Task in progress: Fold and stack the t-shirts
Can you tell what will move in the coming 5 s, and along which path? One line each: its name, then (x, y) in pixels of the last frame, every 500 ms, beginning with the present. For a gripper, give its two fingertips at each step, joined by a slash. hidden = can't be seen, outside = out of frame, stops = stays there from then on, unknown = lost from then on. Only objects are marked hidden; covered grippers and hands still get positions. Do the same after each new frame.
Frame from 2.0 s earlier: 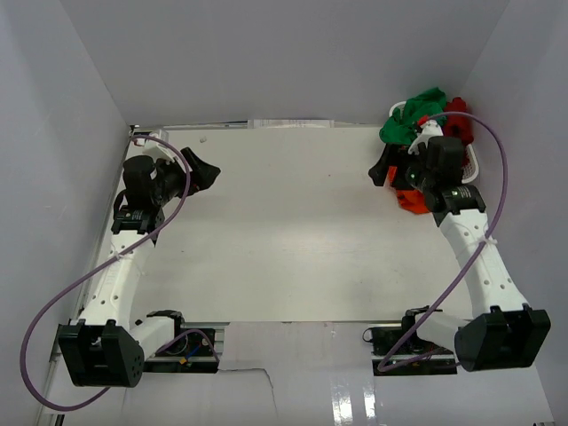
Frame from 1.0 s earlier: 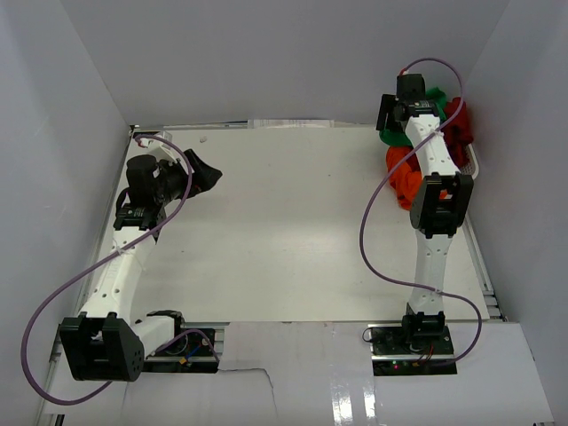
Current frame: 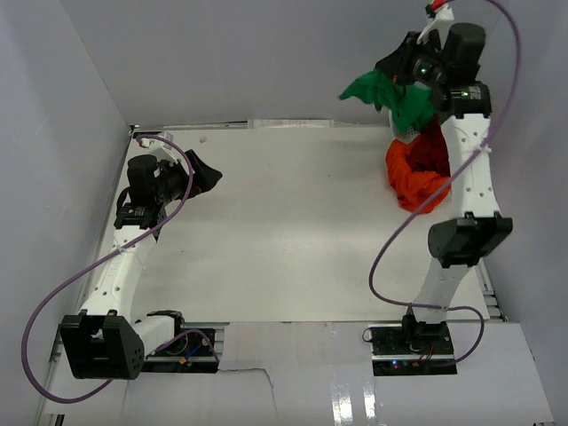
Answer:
green t-shirt: (393, 99) (316, 220) (329, 224) (328, 232) (328, 233) (327, 232) (318, 232) (297, 234) stops
robot's left gripper: (198, 181)/(221, 173) (184, 181)/(208, 171) (175, 184)/(200, 171) (184, 189)/(208, 177) (186, 191)/(209, 179) (186, 192)/(210, 180) (183, 191)/(207, 178) (189, 185)/(212, 173) (233, 194)/(251, 187) (240, 217)/(252, 214) (247, 221)/(255, 220)
robot's right gripper: (376, 64)/(376, 64) (346, 120)/(346, 120) (373, 166)/(375, 166) (342, 218)/(361, 212) (319, 233)/(336, 226) (316, 232)/(323, 229) (248, 175)/(248, 175) (350, 187)/(350, 187) (365, 183)/(365, 183) stops

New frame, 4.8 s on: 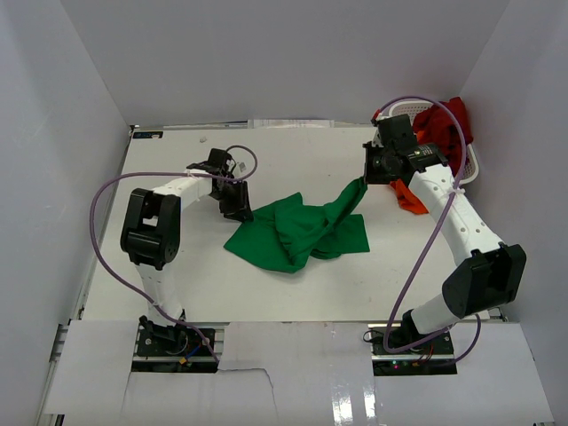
green t-shirt: (299, 231) (299, 231) (289, 195) (281, 194) (276, 215) (272, 238) (283, 187) (263, 126) (280, 204) (282, 210) (282, 204)
robot's left gripper: (245, 220)/(253, 219) (252, 219)/(252, 219) (221, 166)/(221, 166) (161, 176)/(161, 176) (118, 175)/(118, 175) (84, 148)/(84, 148) (166, 118)/(166, 118) (157, 151)/(157, 151) (184, 252)/(184, 252) (177, 257)/(177, 257) (176, 233)/(176, 233)
robot's right gripper: (365, 179)/(365, 179) (363, 183)/(363, 183) (357, 139)/(357, 139) (374, 152)/(374, 152) (431, 175)/(431, 175) (451, 125)/(451, 125) (373, 81)/(373, 81) (372, 155)/(372, 155) (359, 263)/(359, 263) (373, 253)/(373, 253) (372, 219)/(372, 219)

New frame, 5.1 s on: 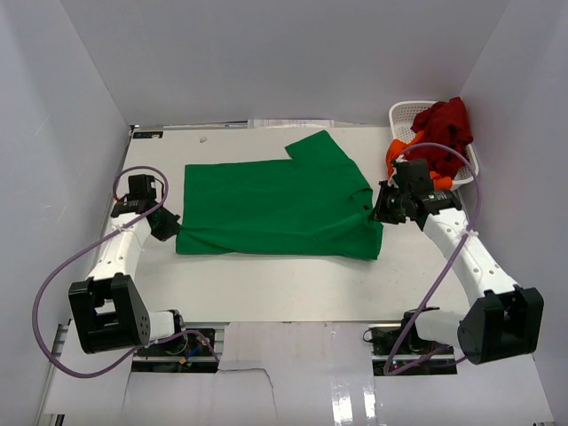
robot's left gripper: (176, 231)/(176, 231) (179, 231)/(179, 231) (169, 237)/(187, 216) (175, 245)/(194, 224) (184, 253)/(201, 234) (183, 250)/(200, 231) (185, 269)/(203, 249) (180, 209)/(199, 189) (196, 161)/(215, 146) (199, 165)/(218, 151) (187, 167)/(206, 152)
robot's right gripper: (371, 217)/(371, 217) (361, 189)/(361, 189) (350, 181)/(374, 183) (360, 221)/(380, 222) (361, 241)/(375, 243) (372, 248)/(373, 248) (370, 243)/(394, 244) (333, 162)/(350, 161) (320, 144)/(339, 142) (322, 141)/(340, 142) (326, 141)/(336, 143)

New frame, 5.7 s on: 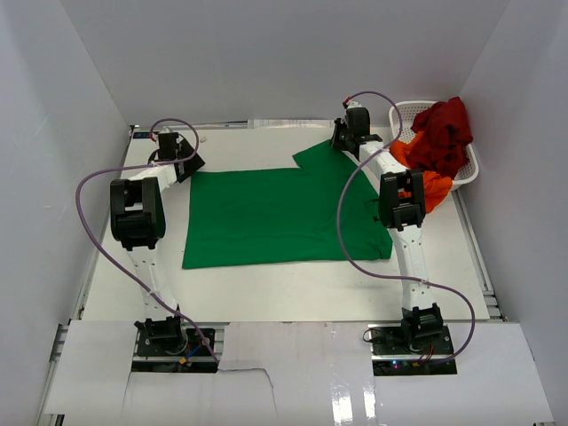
green t-shirt: (289, 211) (289, 211) (289, 210) (290, 203) (284, 213) (285, 220) (287, 226) (288, 226) (288, 226) (288, 226) (282, 223)
robot's left gripper: (190, 174)/(203, 164) (190, 177)/(196, 172) (193, 172)/(193, 172) (194, 174)/(194, 174) (184, 176)/(184, 176) (182, 196)/(182, 196) (182, 209)/(182, 209) (173, 250)/(194, 232) (180, 199)/(201, 182) (210, 202)/(229, 189) (205, 230)/(225, 215)
robot's right gripper: (332, 142)/(333, 143) (332, 143)/(333, 143) (333, 141)/(333, 141) (339, 117)/(339, 117) (345, 158)/(345, 158) (350, 169)/(350, 169) (360, 193)/(360, 193) (363, 226)/(378, 226) (360, 200)/(371, 200) (355, 221)/(361, 221) (344, 201)/(350, 202)

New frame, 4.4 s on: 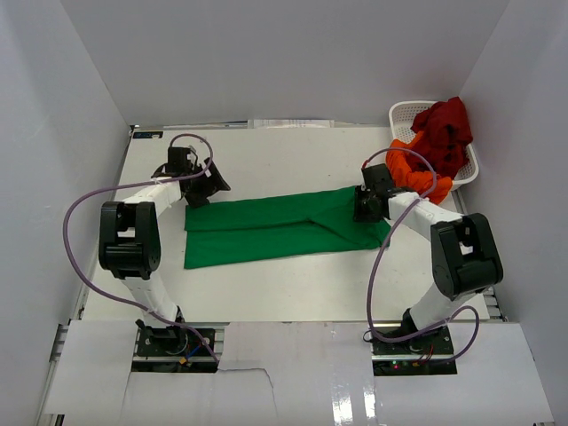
green t-shirt: (288, 226) (283, 223) (283, 213) (287, 212) stops
robot's left gripper: (209, 201)/(228, 188) (206, 229)/(226, 214) (222, 259)/(244, 243) (268, 276)/(293, 266) (265, 260)/(292, 250) (247, 243)/(273, 234) (255, 235)/(280, 228) (254, 240)/(278, 233) (253, 243)/(277, 236) stops
robot's right gripper: (355, 219)/(361, 219) (345, 203)/(351, 204) (328, 162)/(333, 163) (319, 151)/(324, 152) (318, 150)/(325, 152) (320, 167)/(328, 168) (295, 172)/(305, 170) (293, 169)/(305, 166) (296, 170)/(306, 168) (307, 170)/(307, 170) (326, 178)/(326, 178)

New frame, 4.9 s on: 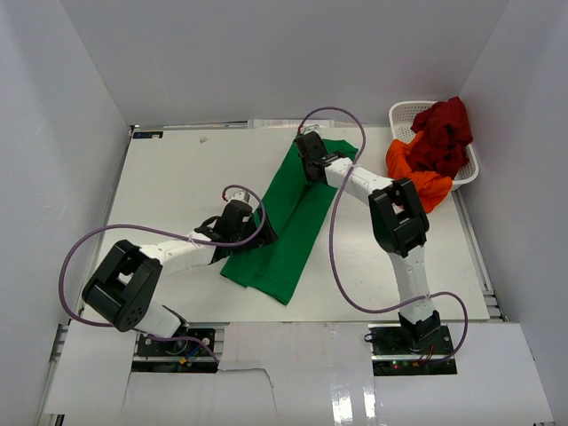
green t-shirt: (288, 216) (291, 217) (293, 218) (295, 218) (295, 218) (295, 218) (296, 218) (296, 214) (299, 218) (298, 221) (297, 223)
robot's left gripper: (253, 244)/(277, 237) (258, 246)/(282, 240) (269, 254)/(290, 248) (275, 259)/(294, 252) (271, 258)/(291, 252) (255, 271)/(277, 264) (259, 268)/(280, 262) (277, 285)/(297, 280) (286, 289)/(307, 283) (277, 292)/(300, 287) (262, 280)/(285, 275)
robot's right gripper: (318, 174)/(318, 174) (324, 190)/(338, 190) (312, 204)/(321, 204) (316, 233)/(324, 234) (317, 232)/(325, 232) (319, 237)/(327, 237) (315, 201)/(322, 202) (307, 179)/(312, 179) (309, 187)/(315, 188) (311, 184)/(320, 185) (331, 251)/(341, 251)

